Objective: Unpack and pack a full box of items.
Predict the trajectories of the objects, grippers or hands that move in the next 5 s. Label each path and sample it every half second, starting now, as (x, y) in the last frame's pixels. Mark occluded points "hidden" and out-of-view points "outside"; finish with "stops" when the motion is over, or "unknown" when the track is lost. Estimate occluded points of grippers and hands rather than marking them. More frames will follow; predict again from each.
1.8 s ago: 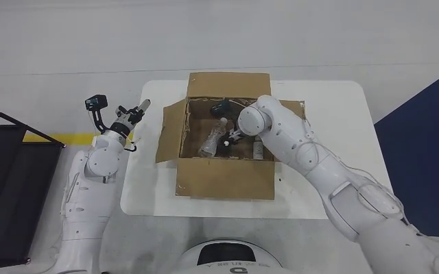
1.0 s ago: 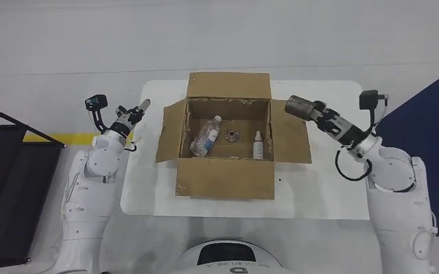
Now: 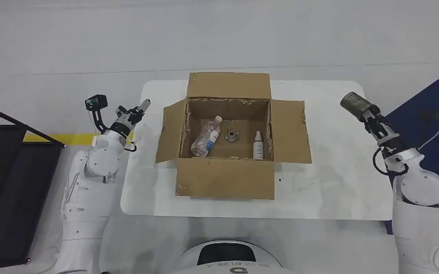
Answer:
dark metal cylinder: (359, 106) (359, 120) (359, 133) (349, 143) (344, 144) (340, 144) (342, 145) (342, 145) (342, 145) hidden hidden
robot's right gripper: (364, 110) (368, 131) (371, 136) (357, 144) (352, 141) (349, 141) (356, 139) (353, 125) (342, 124) (267, 130) (226, 122)

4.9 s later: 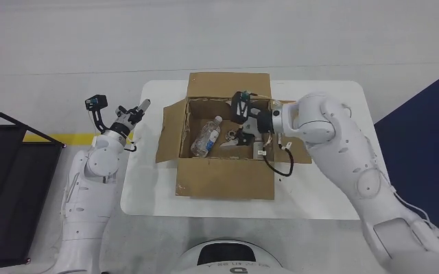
round metal flange: (232, 136) (232, 136) (232, 136) (232, 136) (232, 135) (236, 128) (243, 117) (317, 114) (328, 123) (325, 129) (321, 134)
robot's right gripper: (226, 127) (230, 125) (230, 128) (228, 129) (232, 131) (229, 120) (246, 114) (323, 111) (333, 120) (330, 125) (326, 130)

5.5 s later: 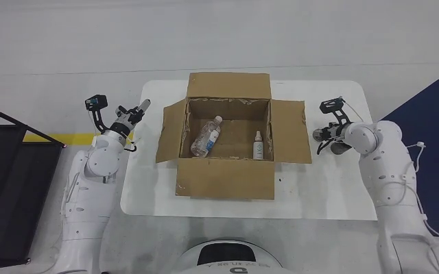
open cardboard box: (228, 133) (228, 133) (228, 133) (228, 133) (228, 133) (228, 133) (231, 133) (233, 134) (235, 134) stops
robot's right gripper: (325, 130) (340, 101) (267, 117) (246, 127) (249, 129) (250, 130) (255, 133) (236, 131) (256, 140) (238, 137) (240, 126)

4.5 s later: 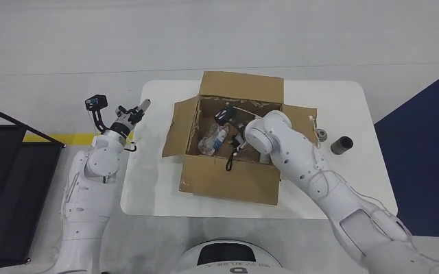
white spray bottle: (265, 151) (265, 151) (265, 151) (265, 151) (265, 151) (265, 151) (263, 151) (255, 150) (253, 150) (252, 149) (252, 141)
robot's right gripper: (238, 137) (240, 126) (242, 130) (247, 141) (248, 146) (253, 145) (248, 147) (248, 146) (253, 149) (253, 147) (253, 135)

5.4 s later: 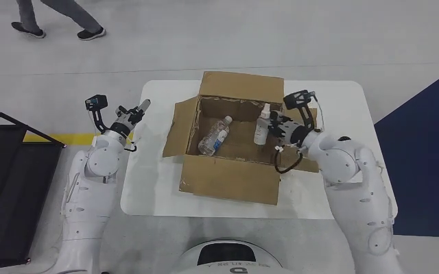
white spray bottle: (262, 126) (306, 117) (331, 126) (340, 139) (350, 151) (354, 159) (349, 159) stops
robot's right gripper: (267, 119) (315, 112) (340, 122) (343, 134) (362, 151) (360, 153) (357, 153) (358, 153) (372, 144) (340, 133) (341, 133)

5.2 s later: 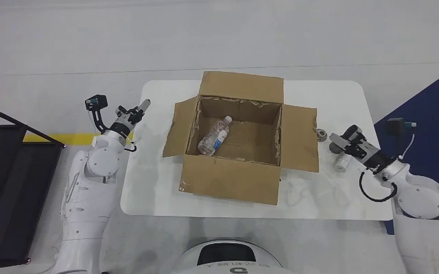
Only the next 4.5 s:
clear plastic water bottle: (215, 137) (215, 137) (215, 137) (215, 137) (215, 137) (215, 137) (215, 138) (216, 134) (217, 130) (219, 127)
robot's right gripper: (340, 133) (295, 126) (238, 122) (238, 123) (226, 128) (220, 131) (215, 134) (219, 127) (221, 120) (225, 118)

